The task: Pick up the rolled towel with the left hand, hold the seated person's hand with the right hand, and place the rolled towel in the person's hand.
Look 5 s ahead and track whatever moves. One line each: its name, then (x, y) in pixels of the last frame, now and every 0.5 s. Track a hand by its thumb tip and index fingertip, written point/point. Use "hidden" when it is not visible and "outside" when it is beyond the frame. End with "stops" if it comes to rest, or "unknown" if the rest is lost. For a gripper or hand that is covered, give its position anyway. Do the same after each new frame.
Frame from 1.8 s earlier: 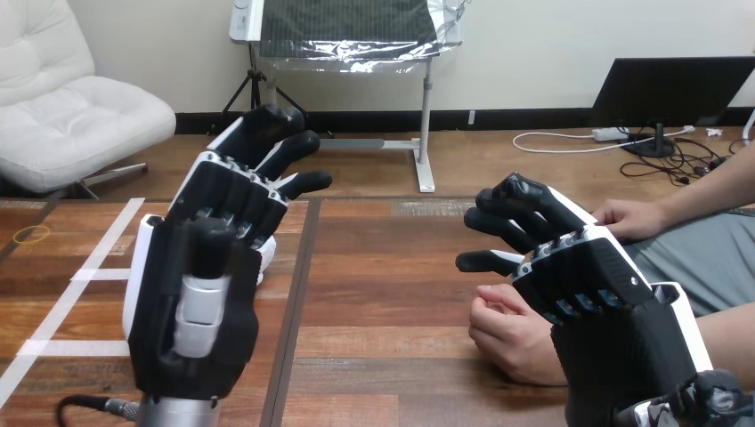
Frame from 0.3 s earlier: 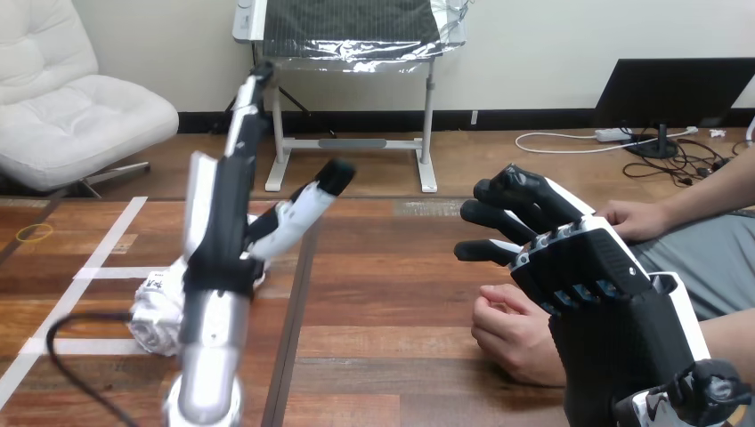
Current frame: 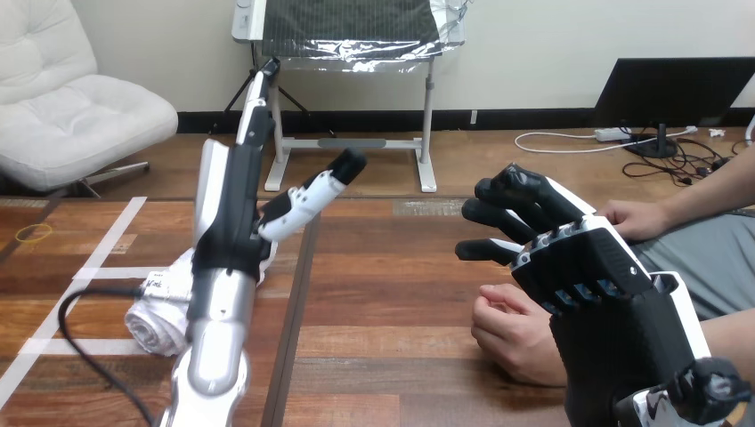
left robot hand: (356, 155)/(275, 60) (366, 162)/(277, 68) (355, 169)/(268, 80) (345, 174)/(259, 93) (336, 178)/(250, 97) (324, 190)/(241, 107) (309, 207)/(231, 124) (295, 222)/(216, 143) (290, 232)/(211, 158) (289, 243)/(209, 172) (288, 253)/(207, 188)

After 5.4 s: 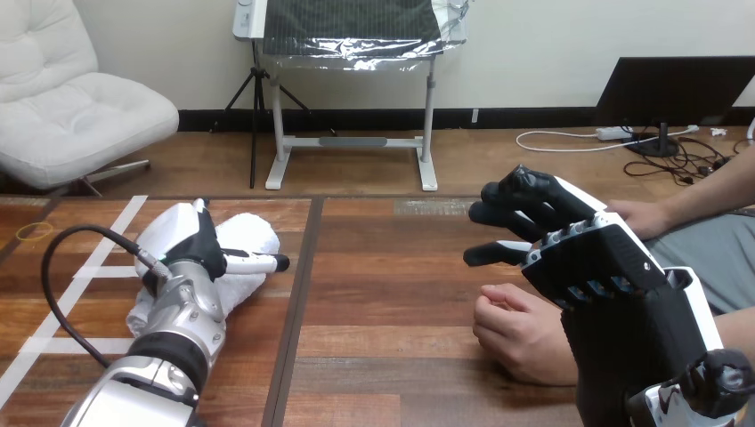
rolled white towel: (203, 283) (204, 283) (205, 283) (211, 285) (219, 287) (227, 285) (242, 282) (263, 284) (284, 285) (293, 294) (294, 307)
left robot hand: (288, 262)/(206, 201) (292, 270)/(214, 210) (286, 279)/(220, 221) (280, 288)/(227, 234) (282, 293)/(235, 241) (290, 289)/(243, 238) (301, 281)/(253, 233) (317, 276)/(267, 230) (332, 271)/(281, 227) (339, 273)/(283, 230) (339, 281)/(278, 239)
right robot hand: (729, 362)/(485, 191) (735, 369)/(487, 191) (748, 383)/(491, 190) (753, 399)/(496, 189) (753, 407)/(504, 186) (747, 402)/(505, 183) (719, 388)/(500, 186) (672, 370)/(497, 194) (626, 353)/(493, 202) (584, 352)/(495, 208) (545, 363)/(501, 214)

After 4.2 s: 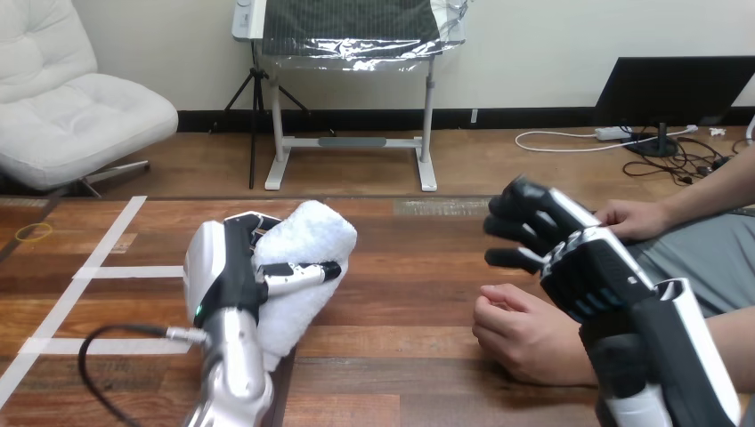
rolled white towel: (293, 285) (294, 299) (295, 313) (292, 317) (290, 296) (278, 249) (264, 209) (255, 179) (246, 150) (241, 140) (239, 143)
left robot hand: (339, 269)/(287, 225) (339, 276)/(281, 234) (339, 284)/(276, 242) (336, 284)/(267, 245) (331, 264)/(252, 227) (315, 226)/(224, 183) (302, 195)/(201, 145) (295, 173)/(186, 117) (288, 151)/(171, 89) (285, 143)/(166, 81) (283, 145)/(165, 84)
right robot hand: (608, 346)/(492, 205) (569, 356)/(497, 211) (530, 367)/(503, 216) (515, 370)/(511, 220) (519, 366)/(519, 219) (529, 360)/(526, 215) (542, 357)/(536, 217) (555, 356)/(547, 223) (567, 354)/(557, 229) (573, 367)/(559, 249) (577, 385)/(558, 272)

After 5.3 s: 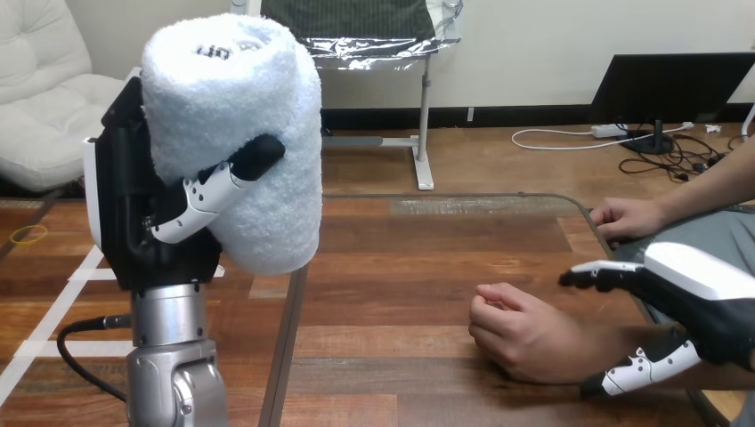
rolled white towel: (237, 143) (236, 143) (235, 143) (235, 143) (234, 143) (233, 142) (231, 141) (227, 138) stops
left robot hand: (282, 145)/(164, 84) (281, 145)/(163, 84) (280, 144)/(162, 84) (280, 144)/(162, 84) (279, 144)/(161, 84) (277, 143)/(159, 83) (275, 142)/(157, 82) (272, 140)/(152, 80) stops
right robot hand: (582, 390)/(560, 280) (592, 397)/(566, 288) (602, 403)/(572, 296) (611, 408)/(574, 299) (616, 407)/(576, 301) (617, 408)/(579, 308) (618, 411)/(584, 316) (617, 412)/(589, 320) (617, 414)/(593, 324) (616, 410)/(597, 327) (615, 408)/(601, 329)

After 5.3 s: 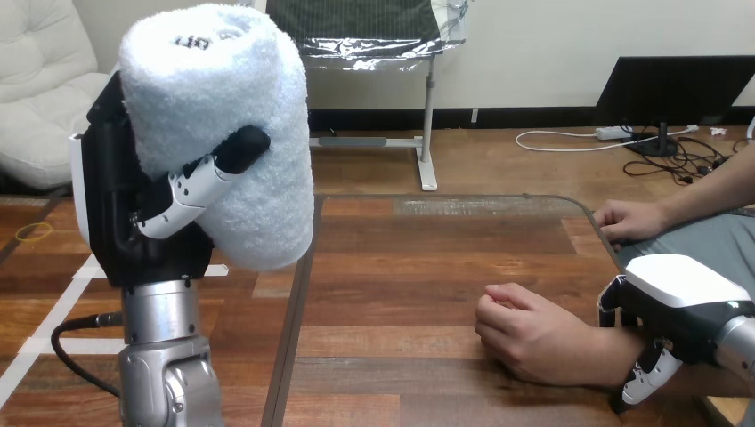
rolled white towel: (223, 136) (224, 136) (231, 144) (240, 156) (257, 164) (275, 166) (293, 168) (310, 174) (324, 186) (341, 202) (346, 216)
left robot hand: (267, 137)/(146, 78) (268, 137)/(147, 78) (275, 143)/(157, 86) (282, 150)/(172, 97) (294, 150)/(196, 102) (309, 148)/(218, 106) (324, 145)/(241, 109) (340, 147)/(263, 119) (350, 155)/(281, 136) (366, 170)/(300, 155) (370, 183)/(308, 169)
right robot hand: (615, 408)/(603, 330) (615, 407)/(603, 330) (613, 403)/(603, 327) (613, 393)/(606, 318) (612, 367)/(608, 293) (606, 347)/(602, 271) (600, 326)/(596, 249) (595, 314)/(590, 235) (590, 307)/(587, 228) (580, 302)/(579, 223) (571, 300)/(570, 222)
human hand on the left: (487, 288)/(479, 308) (487, 288)/(479, 308) (485, 288)/(476, 307) (483, 281)/(470, 301) (482, 253)/(453, 280) (477, 229)/(444, 267) (472, 206)/(434, 253) (467, 189)/(426, 243) (461, 178)/(418, 232) (452, 172)/(403, 235) (447, 168)/(390, 243)

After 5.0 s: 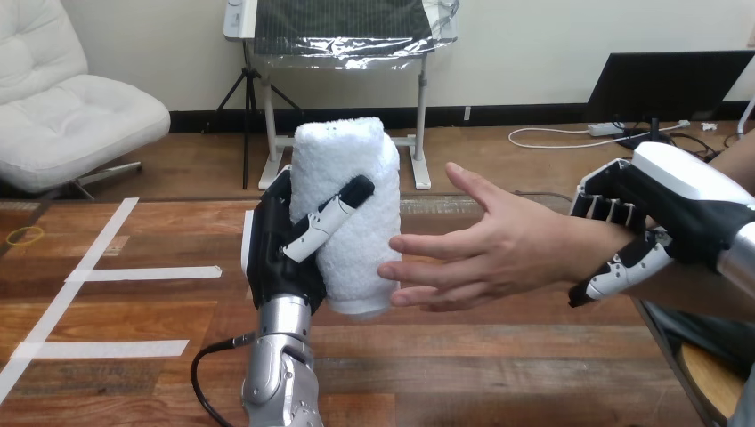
rolled white towel: (346, 216) (349, 218) (352, 219) (354, 221) (350, 221) (350, 221) (354, 221) (358, 220) (361, 220) (365, 219) (375, 215)
left robot hand: (370, 183)/(308, 169) (374, 184)/(311, 169) (379, 186)/(314, 170) (382, 186)/(316, 170) (377, 185)/(312, 170) (377, 184)/(312, 170) (381, 184)/(315, 169) (385, 184)/(319, 168) (388, 185)/(322, 167) (392, 185)/(326, 166) (399, 179)/(336, 159)
right robot hand: (571, 300)/(570, 222) (554, 298)/(552, 222) (537, 296)/(534, 222) (520, 295)/(517, 223) (508, 293)/(501, 221) (504, 292)/(496, 219) (502, 290)/(494, 217) (499, 289)/(490, 216) (497, 288)/(486, 214) (494, 287)/(483, 212) (477, 278)/(470, 196)
human hand on the left: (447, 168)/(390, 243) (432, 169)/(371, 248) (417, 171)/(352, 252) (405, 179)/(333, 251) (396, 191)/(324, 253) (396, 195)/(328, 249) (399, 195)/(333, 246) (402, 195)/(337, 244) (405, 195)/(341, 242) (408, 196)/(344, 241) (418, 192)/(355, 235)

